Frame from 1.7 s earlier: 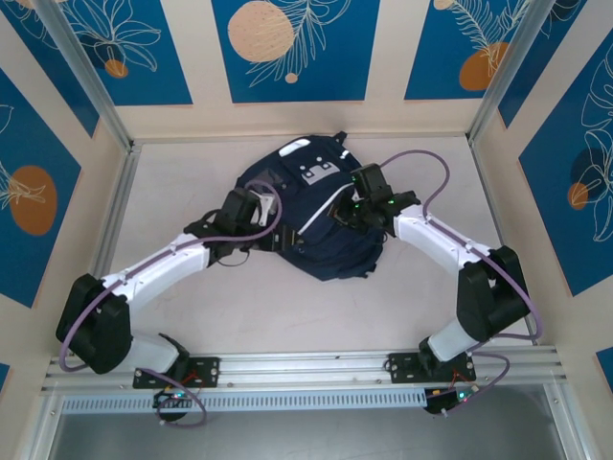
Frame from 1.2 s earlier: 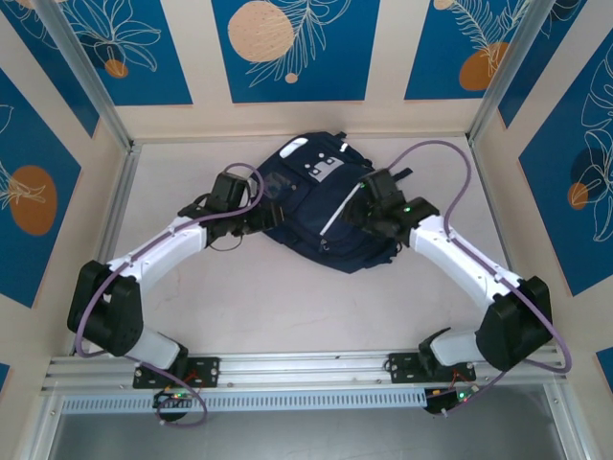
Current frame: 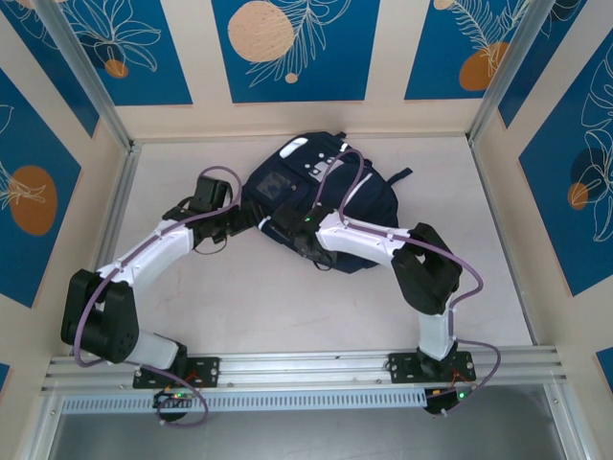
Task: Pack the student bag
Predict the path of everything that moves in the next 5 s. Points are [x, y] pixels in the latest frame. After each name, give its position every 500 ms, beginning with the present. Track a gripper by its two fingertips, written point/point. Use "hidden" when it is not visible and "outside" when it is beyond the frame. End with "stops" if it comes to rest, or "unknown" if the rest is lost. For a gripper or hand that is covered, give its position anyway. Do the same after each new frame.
navy backpack: [323, 201] [323, 200] [323, 199] [323, 199] [324, 198] [314, 198] [292, 200] [284, 200] [284, 200] [272, 206] [264, 210]
left gripper: [259, 213]/[261, 218] [266, 211]/[268, 216] [279, 210]/[281, 215] [293, 212]/[295, 216] [299, 213]/[301, 218] [280, 209]/[282, 214] [257, 214]/[259, 218] [251, 219]/[253, 223] [249, 221]/[251, 225] [231, 226]/[233, 230] [219, 229]/[221, 233]
right gripper: [291, 241]/[292, 236] [298, 239]/[299, 234] [304, 237]/[305, 232] [313, 237]/[314, 232] [325, 237]/[326, 232] [326, 232]/[326, 227] [288, 230]/[288, 226] [270, 231]/[269, 226] [289, 226]/[288, 222] [300, 227]/[299, 223] [299, 231]/[297, 227]

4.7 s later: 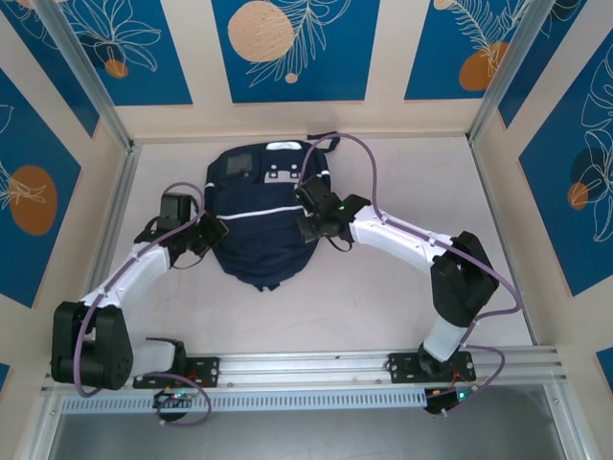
navy backpack: [266, 209] [262, 210] [259, 211] [255, 211] [253, 209] [253, 209] [253, 209] [253, 209] [254, 209] [257, 207] [260, 205]
left gripper: [222, 228]/[224, 232] [218, 229]/[220, 233] [213, 230]/[215, 234] [210, 231]/[212, 235] [210, 231]/[212, 235] [209, 230]/[211, 234] [201, 209]/[209, 219] [166, 210]/[193, 221] [145, 244]/[201, 235] [157, 232]/[211, 231] [160, 230]/[215, 229]
right gripper: [301, 229]/[300, 224] [298, 233]/[296, 228] [294, 236]/[293, 232] [293, 236]/[291, 232] [296, 225]/[294, 222] [294, 213]/[293, 209] [312, 208]/[310, 199] [364, 199]/[379, 191] [391, 219]/[442, 221] [380, 220]/[431, 222] [382, 221]/[434, 223]

